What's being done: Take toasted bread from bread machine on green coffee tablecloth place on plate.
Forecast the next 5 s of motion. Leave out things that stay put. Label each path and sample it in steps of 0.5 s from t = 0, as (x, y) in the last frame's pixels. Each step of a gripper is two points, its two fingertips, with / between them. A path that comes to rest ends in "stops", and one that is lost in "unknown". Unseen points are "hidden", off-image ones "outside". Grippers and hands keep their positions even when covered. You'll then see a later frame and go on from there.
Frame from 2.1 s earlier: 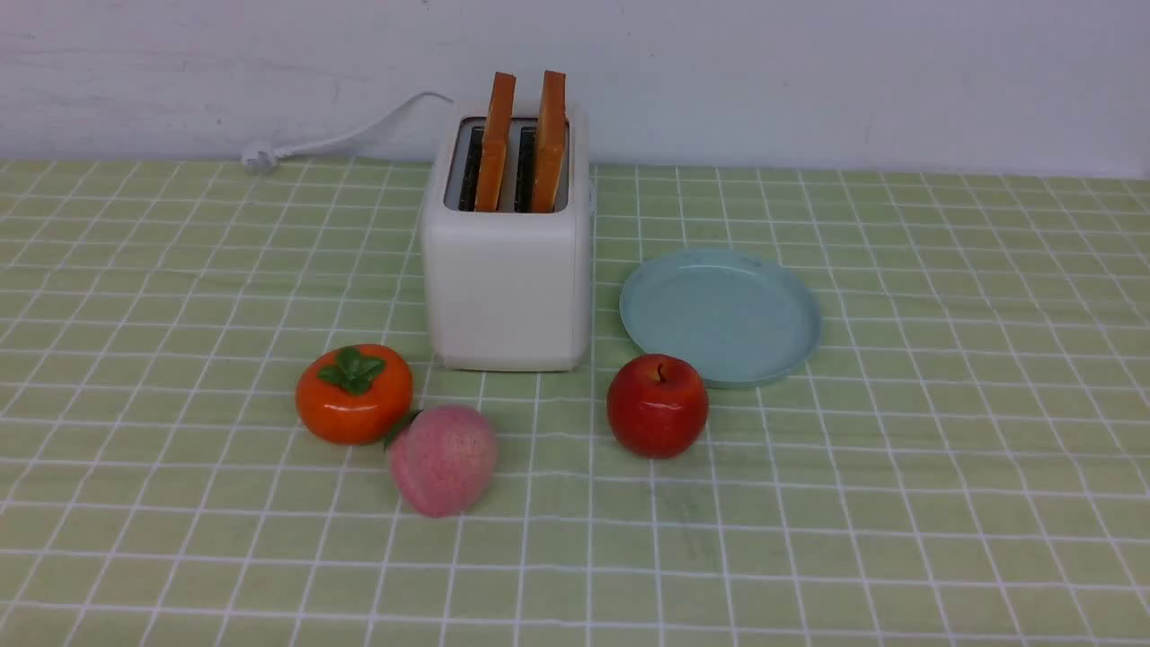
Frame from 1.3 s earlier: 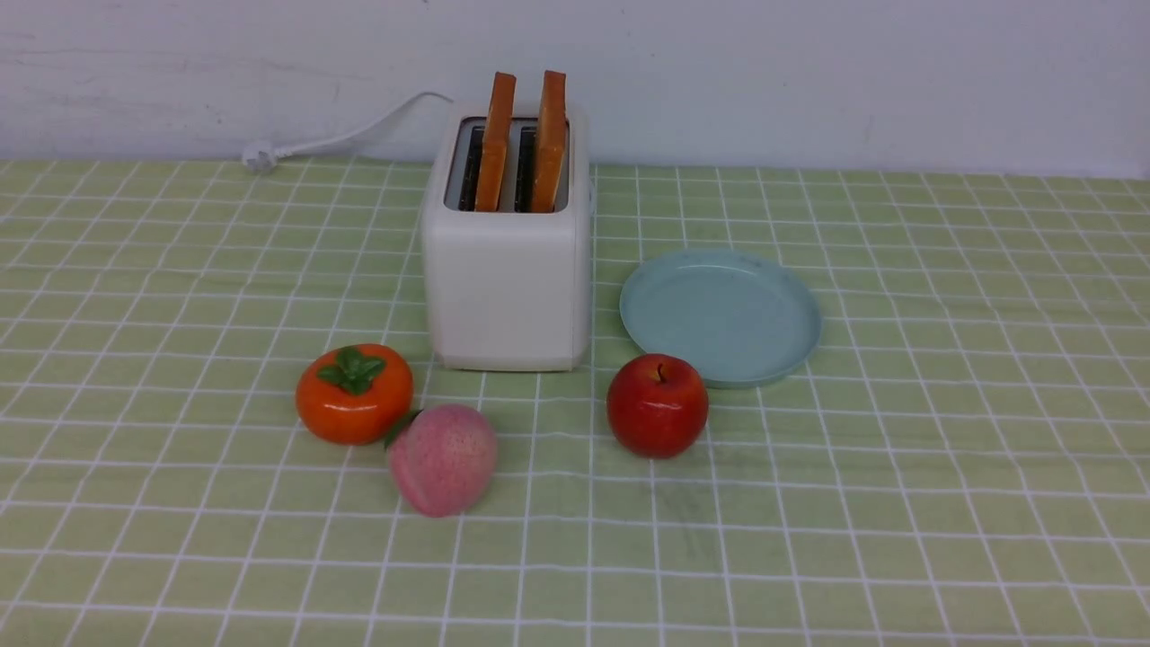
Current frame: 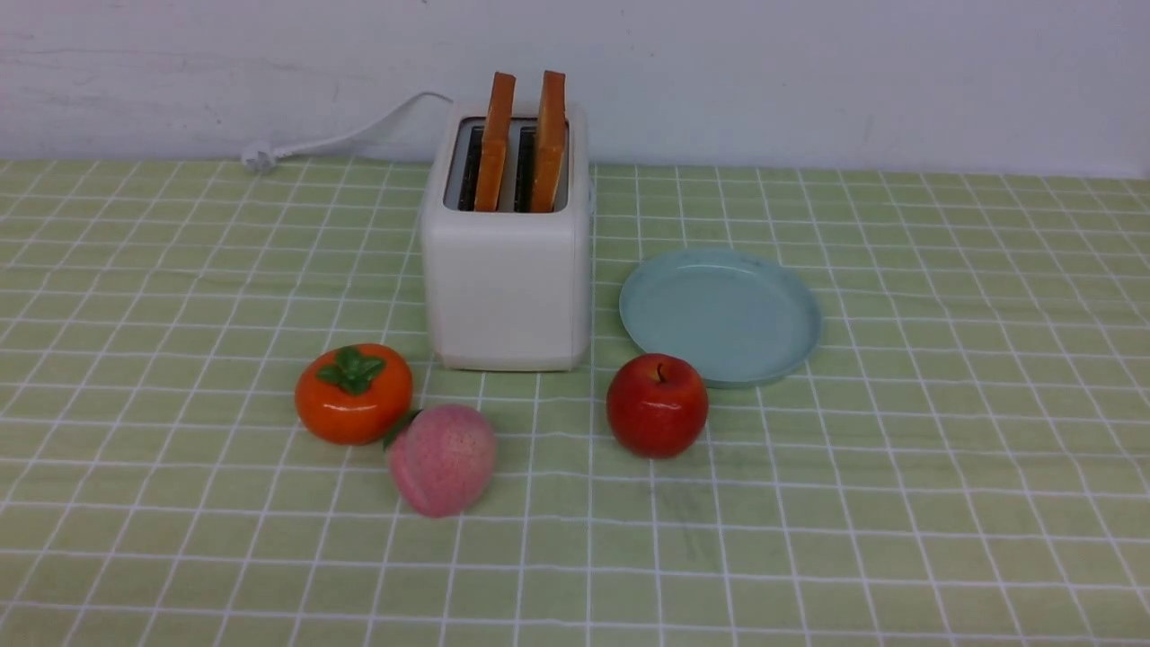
toasted bread slice: (494, 151) (494, 151) (494, 151) (494, 151) (492, 150) (490, 148) (487, 132) (537, 83) (675, 78) (799, 150) (809, 205)
robot's left gripper: outside (55, 528)/(55, 528) (201, 304)/(201, 304) (382, 160)/(384, 160) (462, 159)/(523, 165) (484, 141)/(536, 150) (488, 137)/(503, 139) outside (715, 83)/(735, 87) (824, 131)/(842, 130) (764, 153)/(779, 150)
robot's right gripper: outside outside outside (1133, 429)/(1140, 426) (1130, 423)/(1138, 419) (1129, 421)/(1138, 417) (1129, 421)/(1138, 417) (1130, 411)/(1141, 406) (1137, 462)/(1140, 461) outside outside

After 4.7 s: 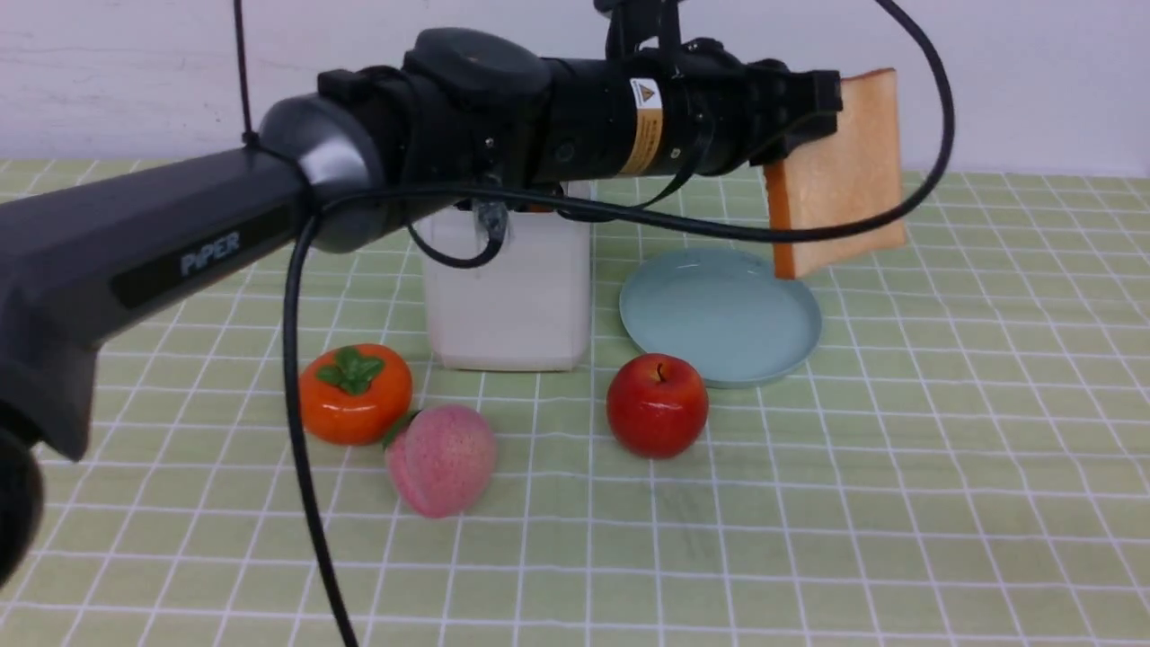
toasted bread slice: (834, 173) (792, 227) (757, 274) (752, 287) (747, 300) (734, 306) (716, 309) (697, 314) (686, 316) stops
robot's left gripper: (813, 124)/(830, 119) (740, 196)/(755, 194) (749, 232)/(764, 231) (749, 231)/(764, 230) (742, 236)/(762, 235) (709, 222)/(760, 224) (731, 153)/(745, 155) (737, 75)/(737, 75) (111, 228)/(111, 228) (102, 356)/(102, 356) (319, 453)/(319, 453)
robot's right gripper: outside outside outside outside outside outside outside outside (789, 305)/(794, 304) (595, 124)/(607, 123) (515, 116)/(574, 118)

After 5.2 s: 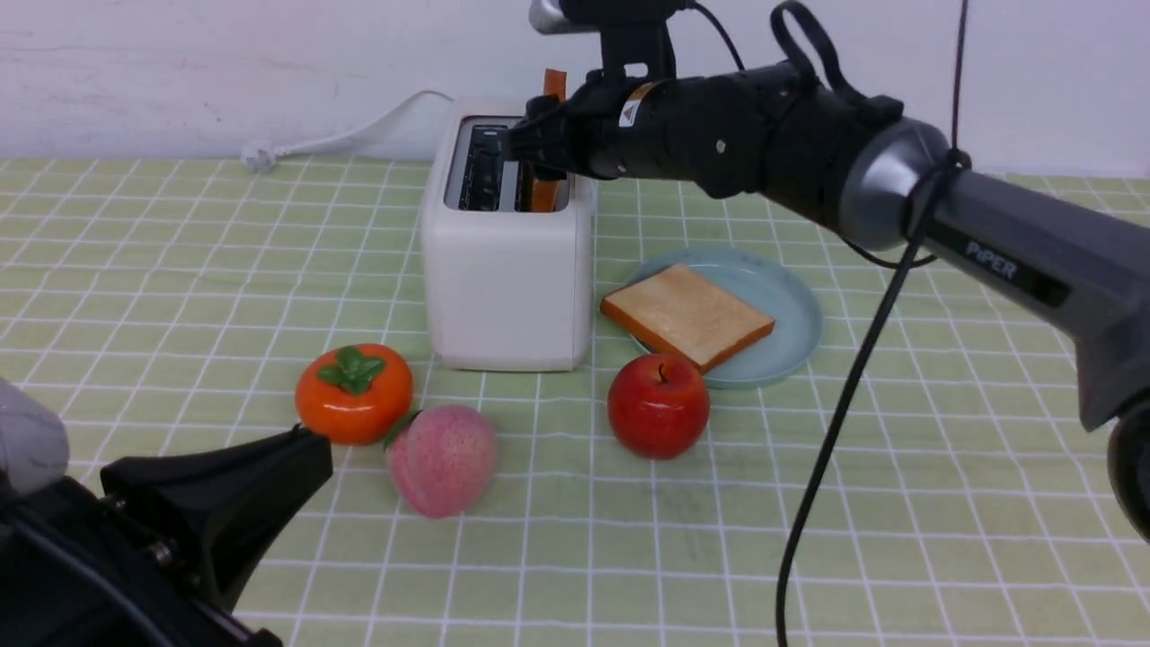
toasted bread slice: (548, 151) (539, 141) (587, 136) (768, 203) (707, 254) (717, 284) (735, 318) stops
robot's left gripper: (319, 453)/(319, 453) (321, 455)/(321, 455) (321, 455)/(321, 455) (339, 471)/(339, 471) (343, 475)/(343, 475) (350, 482)/(350, 482) (343, 475)/(343, 475) (58, 415)/(58, 415) (103, 516)/(105, 517) (111, 523)/(113, 524) (111, 523)/(114, 526)
robot's right gripper: (521, 136)/(572, 131) (534, 138)/(551, 136) outside (828, 113)/(846, 113) (718, 216)/(729, 223) (737, 233)/(756, 243) (871, 172)/(939, 178) outside outside outside outside

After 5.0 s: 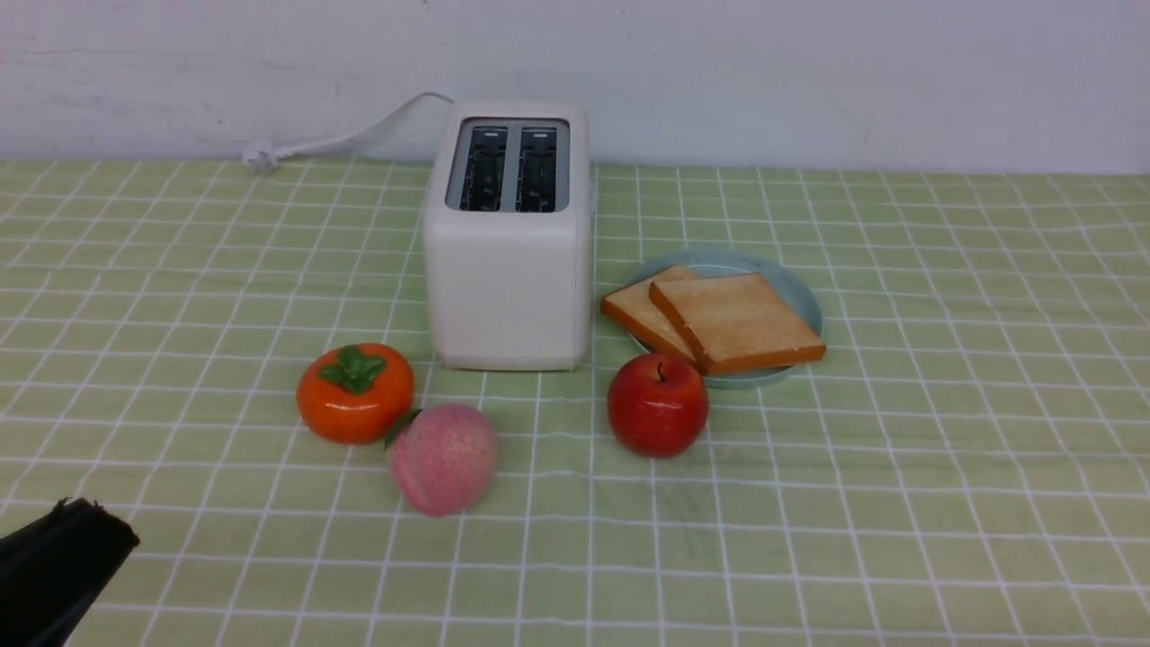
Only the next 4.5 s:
robot's left gripper: (111, 523)/(114, 526) (110, 522)/(115, 526) (109, 522)/(115, 526) (123, 535)/(124, 535) (125, 537)/(125, 537) (168, 616)/(168, 616) (65, 577)/(66, 577) outside outside outside

